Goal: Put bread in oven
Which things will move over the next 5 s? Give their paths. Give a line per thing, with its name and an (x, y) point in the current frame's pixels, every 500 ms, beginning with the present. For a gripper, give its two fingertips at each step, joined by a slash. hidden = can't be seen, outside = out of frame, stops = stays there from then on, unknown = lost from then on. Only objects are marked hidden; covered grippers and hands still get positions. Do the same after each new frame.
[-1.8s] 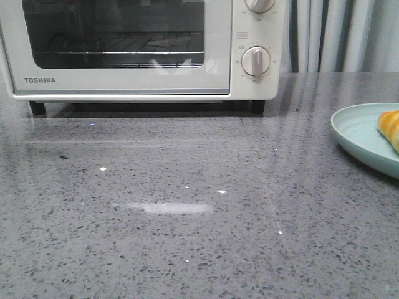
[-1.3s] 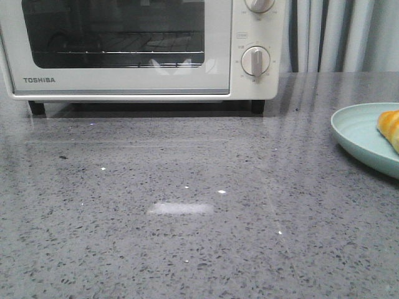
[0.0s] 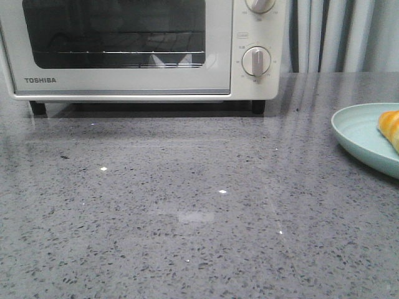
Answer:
oven door with glass window: (116, 44) (116, 88) (116, 123) stops
golden croissant bread: (393, 130) (393, 130) (393, 130) (393, 130) (393, 130) (393, 130) (393, 130) (393, 130) (394, 128) (393, 93) (367, 29)

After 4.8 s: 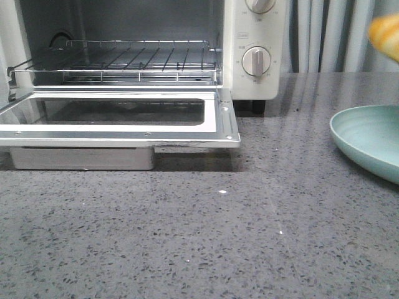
golden croissant bread: (389, 37) (333, 17) (278, 3) (227, 11) (182, 17) (169, 17) (180, 20) (170, 22) (161, 20) (151, 26) (148, 26)
right gripper: outside outside outside outside outside outside (183, 6)/(193, 5) (173, 9)/(185, 7) (162, 8)/(176, 7) (152, 16)/(168, 14) (146, 17)/(165, 14)

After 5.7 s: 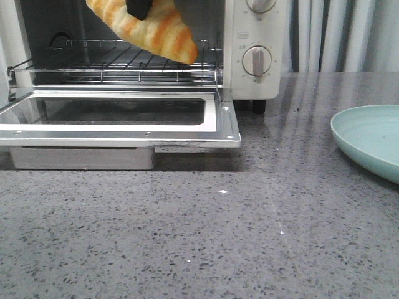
golden croissant bread: (143, 25) (141, 38) (150, 47) (152, 50) stops
right gripper: (136, 17)/(160, 14) (128, 31)/(157, 24) (126, 13)/(168, 6) outside outside outside outside outside outside outside outside

